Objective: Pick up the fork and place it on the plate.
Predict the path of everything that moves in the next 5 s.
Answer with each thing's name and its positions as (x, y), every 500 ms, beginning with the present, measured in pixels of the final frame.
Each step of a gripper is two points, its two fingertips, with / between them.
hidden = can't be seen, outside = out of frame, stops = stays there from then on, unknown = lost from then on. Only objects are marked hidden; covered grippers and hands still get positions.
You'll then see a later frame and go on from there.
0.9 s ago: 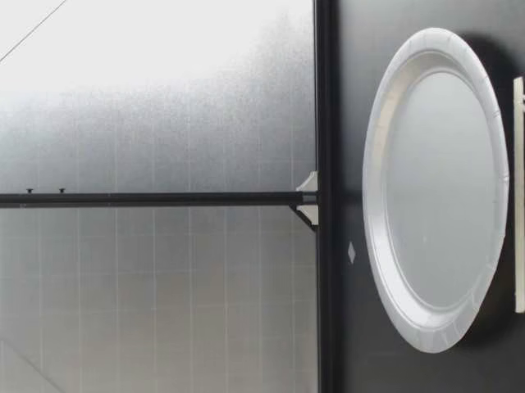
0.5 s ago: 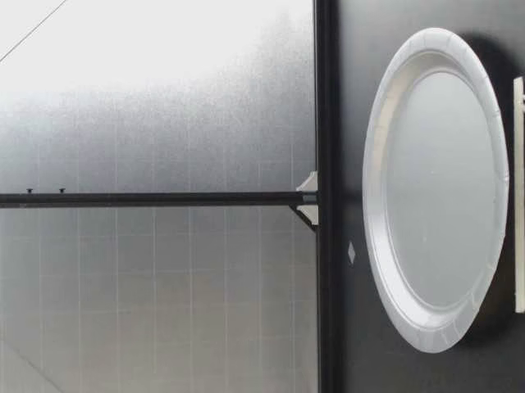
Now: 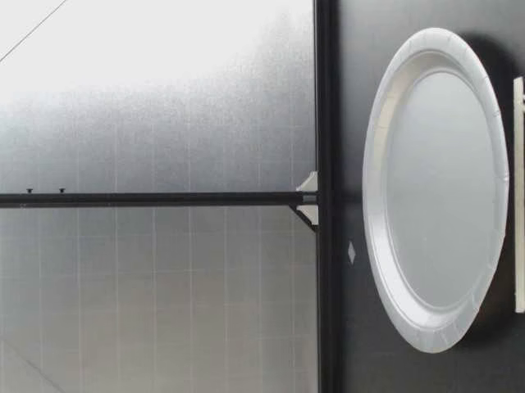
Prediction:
white plastic fork: (523, 106) (523, 106) (523, 106) (523, 106) (523, 106) (523, 109) (357, 121) (132, 116) (15, 110) (0, 111) (0, 106)
robot's left gripper: outside outside (385, 315)/(412, 299) (491, 242)/outside (521, 240)/outside outside (413, 166)/(421, 161) (2, 61)/outside outside outside outside
robot's right gripper: outside outside outside outside outside outside outside outside outside (8, 47)/(55, 80) (35, 96)/(63, 111)

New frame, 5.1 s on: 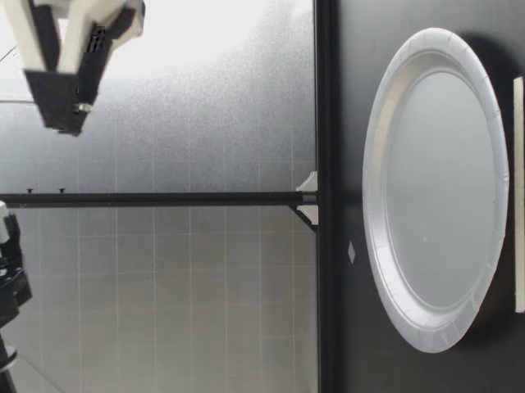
white plastic fork: (0, 105) (0, 103) (0, 74) hidden hidden hidden (417, 19) (444, 16) (448, 13) stops
robot's left gripper: outside outside outside (92, 242)/(51, 261) (113, 249)/(78, 271) (125, 256)/(96, 280) (138, 262)/(113, 287) (140, 263)/(116, 290) (135, 264)/(109, 291) (83, 262)/(45, 291) (66, 270)/(23, 305)
robot's right gripper: (41, 100)/(58, 109) (48, 102)/(57, 107) (1, 29)/(8, 36) outside outside outside outside outside outside (37, 10)/(78, 30) outside/(54, 29)

